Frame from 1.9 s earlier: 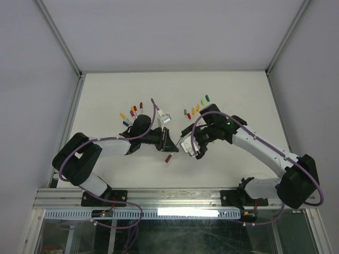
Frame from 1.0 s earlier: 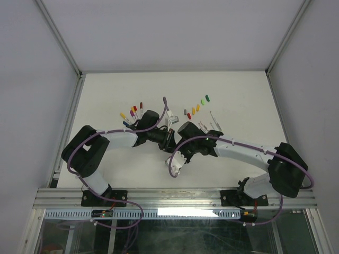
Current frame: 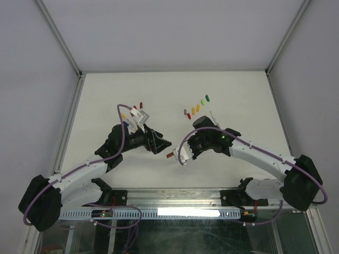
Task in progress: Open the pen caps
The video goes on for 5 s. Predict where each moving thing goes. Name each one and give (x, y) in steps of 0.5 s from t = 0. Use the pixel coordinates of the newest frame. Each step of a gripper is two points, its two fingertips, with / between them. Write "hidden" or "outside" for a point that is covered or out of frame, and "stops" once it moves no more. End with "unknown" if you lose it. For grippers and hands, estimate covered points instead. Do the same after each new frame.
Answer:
white pen body: (183, 150) (185, 141) (186, 136) (185, 135) (185, 135) (185, 133) (183, 132) (183, 130) (194, 135) (195, 139) (195, 141)
reddish-brown pen cap: (171, 155) (172, 140) (172, 132) (173, 129) (173, 128) (173, 127) (167, 120) (138, 93) (143, 110) (146, 114) (153, 121)
robot's left gripper: (163, 135)/(171, 143) (151, 132)/(158, 136) (152, 131)/(158, 130) (156, 129)/(162, 125) (161, 126)/(168, 121) (173, 122)/(175, 120) (170, 116)/(170, 116) (138, 87)/(139, 86) (143, 106)/(144, 105) (146, 110)/(146, 109) (154, 117)/(155, 116)
robot's right gripper: (186, 147)/(185, 146) (190, 143)/(190, 142) (187, 140)/(187, 138) (187, 138)/(188, 137) (187, 138)/(187, 137) (186, 137)/(187, 136) (183, 133)/(183, 132) (187, 135)/(188, 134) (197, 143)/(198, 142) (198, 145)/(201, 144) (198, 146)/(201, 144)

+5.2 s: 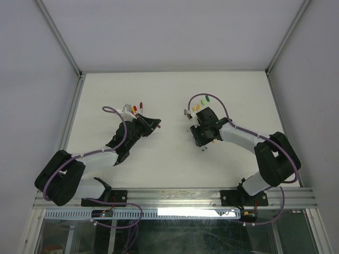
reddish-brown pen cap: (157, 125) (165, 133) (174, 129) (180, 124) (182, 121) (183, 120) (183, 116) stops
robot's left gripper: (159, 121)/(160, 120) (166, 129)/(167, 129) (174, 128)/(175, 127) (182, 121)/(184, 121) (181, 119)/(184, 118) (178, 118)/(182, 116) (171, 111)/(177, 109) (150, 113)/(166, 112) (136, 115)/(154, 114) (135, 117)/(153, 117) (136, 114)/(152, 114)
robot's right gripper: (197, 144)/(201, 142) (197, 139)/(201, 137) (198, 137)/(202, 135) (201, 134)/(204, 132) (202, 133)/(206, 131) (202, 133)/(206, 131) (202, 132)/(206, 130) (200, 133)/(203, 131) (190, 122)/(197, 111) (189, 130)/(193, 119) (189, 129)/(193, 119)

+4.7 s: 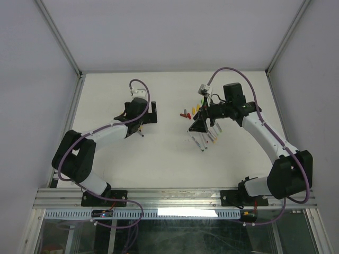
white pen body: hidden (142, 115) (142, 115) (142, 115) (144, 115) (153, 128) (158, 133) (160, 136) (162, 139) (168, 134) (176, 134)
reddish-brown pen cap: hidden hidden hidden hidden hidden (156, 117) (160, 122) (161, 125) (161, 128) (165, 121) (171, 120)
robot's left gripper: (137, 116)/(154, 115) (136, 113)/(152, 113) (140, 109)/(147, 109) (141, 113)/(145, 113) (145, 114)/(146, 114) (154, 125)/(155, 125) (159, 130)/(160, 130) (161, 135)/(162, 135) (162, 136)/(163, 136) (157, 138)/(164, 136) (166, 141)/(168, 149)
robot's right gripper: (189, 129)/(193, 119) (189, 129)/(193, 119) (189, 130)/(193, 120) (189, 130)/(193, 120) (186, 131)/(191, 124) (171, 135)/(178, 134) (161, 127)/(167, 129) (158, 128)/(163, 129) (161, 130)/(161, 130) (164, 126)/(165, 126) (168, 120)/(168, 120)

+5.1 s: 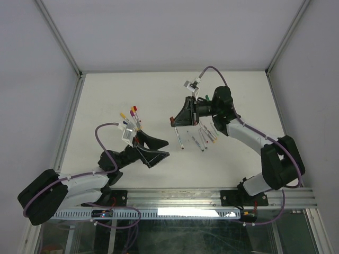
white pen body: (179, 135) (184, 134) (184, 134) (184, 134) (184, 134) (184, 134) (179, 125) (181, 126) stops
reddish-brown pen cap: (173, 122) (179, 121) (179, 121) (179, 121) (179, 121) (180, 121) (172, 112) (175, 113) stops
robot's left gripper: (168, 142)/(169, 152) (176, 143)/(180, 152) (180, 145)/(184, 153) (180, 145)/(185, 153) (183, 142)/(188, 149) (190, 136)/(191, 137) (185, 127)/(186, 127) (187, 128)/(187, 128) (188, 129)/(188, 130) stops
robot's right gripper: (171, 124)/(171, 124) (177, 123)/(177, 123) (178, 123)/(178, 123) (178, 123)/(178, 123) (178, 123)/(178, 123) (178, 123)/(178, 123) (178, 129)/(177, 125) (177, 126)/(176, 121) (175, 127)/(174, 124) (175, 128)/(175, 125) (177, 126)/(176, 120)

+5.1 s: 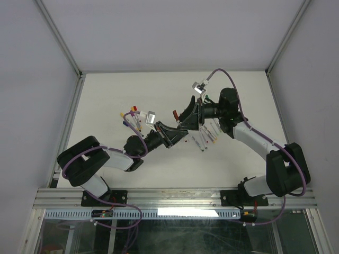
robot's left gripper: (187, 131)/(188, 131) (187, 131)/(188, 132) (187, 131)/(188, 132) (187, 132)/(187, 132) (187, 132)/(187, 133) (186, 133)/(187, 133) (186, 133)/(186, 133) (186, 132)/(186, 133) (185, 132)/(186, 132) (181, 134)/(183, 138) (179, 132)/(179, 133)
robot's right gripper: (177, 127)/(176, 120) (176, 125)/(176, 123) (174, 128)/(174, 126) (175, 128)/(174, 122) (175, 128)/(175, 122) (175, 128)/(175, 122) (175, 128)/(175, 122) (175, 125)/(175, 124) (173, 128)/(173, 127) (174, 125)/(174, 125) (173, 124)/(173, 124)

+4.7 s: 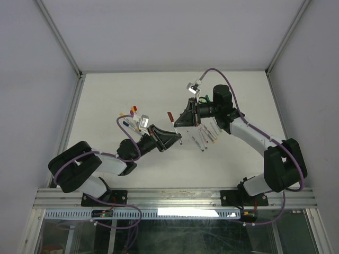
white pen body: (176, 131) (176, 128) (176, 126) (177, 129) (177, 132) (177, 131) (174, 129) (177, 135) (191, 145) stops
reddish-brown pen cap: (171, 116) (170, 114) (171, 112) (171, 115) (171, 119) (171, 117) (148, 91) (133, 88) (141, 114) (152, 119) (165, 121)
robot's left gripper: (180, 133)/(181, 134) (180, 131)/(180, 131) (179, 129)/(181, 132) (163, 115)/(168, 123) (170, 114)/(173, 117) (173, 116)/(174, 117) (162, 102)/(163, 103) (131, 79)/(132, 79) (141, 112)/(142, 112) (151, 121)/(151, 120) (165, 119)/(166, 119)
robot's right gripper: (174, 124)/(174, 124) (172, 126)/(172, 125) (171, 126)/(171, 126) (173, 129)/(173, 129) (173, 132)/(173, 132) (172, 133)/(172, 132) (168, 130)/(168, 130) (169, 133)/(169, 132) (189, 149)/(190, 148) (190, 146)/(192, 144) (190, 147)/(193, 144)

